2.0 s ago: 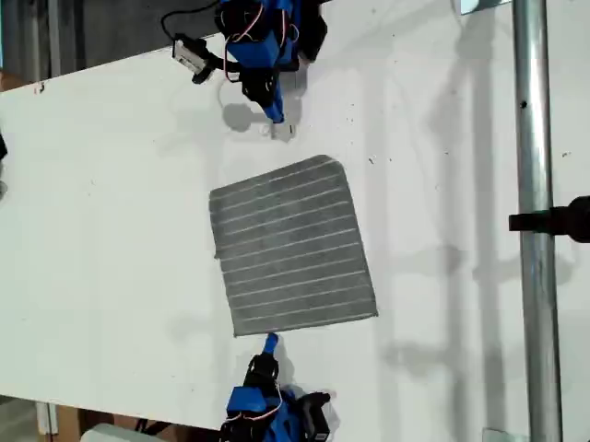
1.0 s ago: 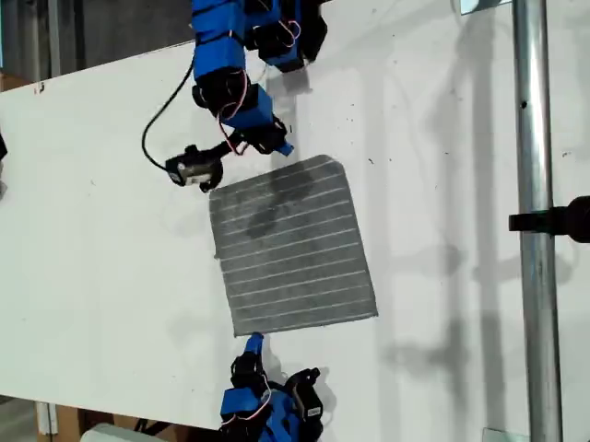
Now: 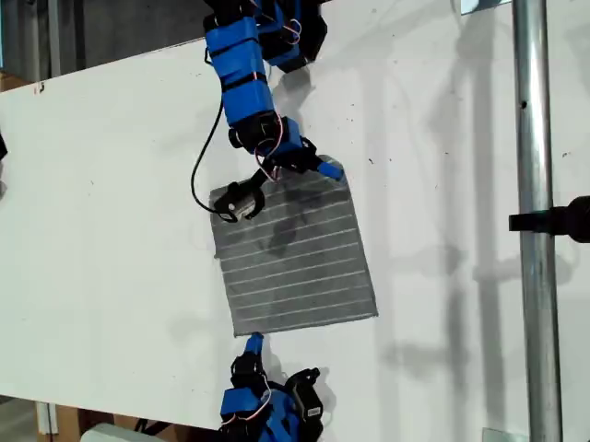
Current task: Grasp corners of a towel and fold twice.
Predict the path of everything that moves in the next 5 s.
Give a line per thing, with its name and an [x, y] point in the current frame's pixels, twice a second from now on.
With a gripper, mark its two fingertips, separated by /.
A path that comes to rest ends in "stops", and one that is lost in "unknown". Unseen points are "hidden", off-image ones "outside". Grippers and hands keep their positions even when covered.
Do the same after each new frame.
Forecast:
gray striped towel: [290, 248] [290, 248] [288, 247] [288, 247] [288, 247] [288, 247] [288, 247] [288, 247] [287, 248] [293, 247] [307, 242]
robot's left gripper: [258, 334]/[258, 334] [258, 334]/[258, 334] [258, 334]/[258, 334] [255, 338]/[255, 338] [295, 318]/[295, 318] [328, 312]/[349, 306] [331, 308]/[356, 298] [348, 294]/[370, 279] [351, 295]/[354, 293] [353, 293]/[353, 293] [353, 302]/[354, 302]
robot's right gripper: [307, 158]/[281, 140] [318, 158]/[297, 145] [317, 165]/[316, 165] [317, 171]/[317, 171] [316, 171]/[316, 171] [316, 171]/[316, 171] [316, 171]/[316, 171] [317, 170]/[317, 170] [318, 170]/[318, 170] [325, 167]/[324, 167] [338, 167]/[337, 167]

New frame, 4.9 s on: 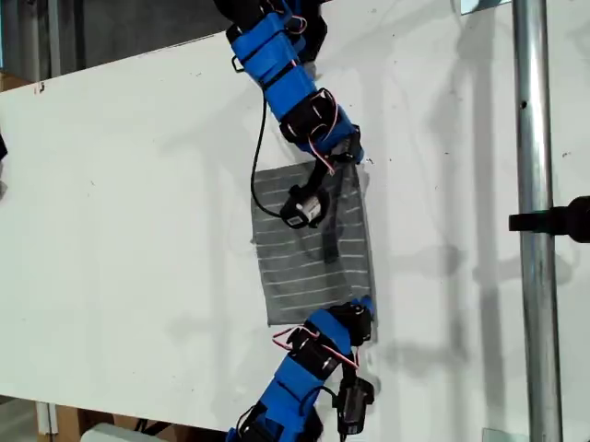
gray striped towel: [313, 242] [290, 243] [270, 245] [260, 246] [267, 244] [271, 241] [272, 240] [272, 240] [276, 248] [278, 233] [278, 209]
robot's left gripper: [363, 303]/[364, 303] [283, 293]/[283, 293] [218, 301]/[218, 301] [263, 310]/[263, 309] [282, 315]/[288, 304] [254, 338]/[259, 329] [274, 328]/[274, 328] stops
robot's right gripper: [354, 158]/[353, 158] [267, 184]/[267, 184] [214, 190]/[214, 190] [261, 189]/[261, 189] [275, 172]/[273, 169] [234, 132]/[232, 108] [256, 113]/[261, 87] [258, 158]/[261, 132] [259, 207]/[260, 200] [258, 108]/[258, 108] [244, 187]/[244, 187]

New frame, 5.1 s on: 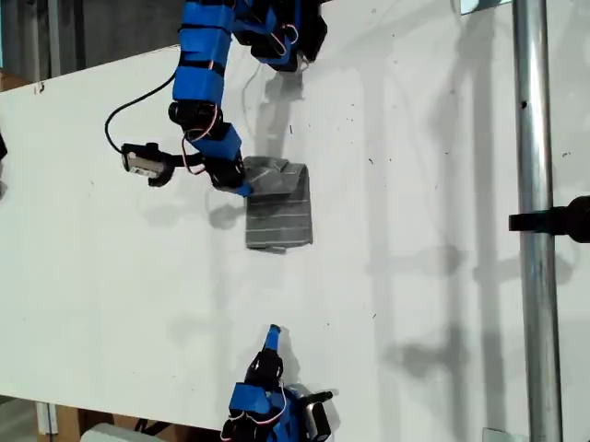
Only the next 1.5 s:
robot's right gripper: [243, 194]/[243, 193] [230, 232]/[227, 217] [230, 153]/[231, 152] [263, 124]/[263, 124]

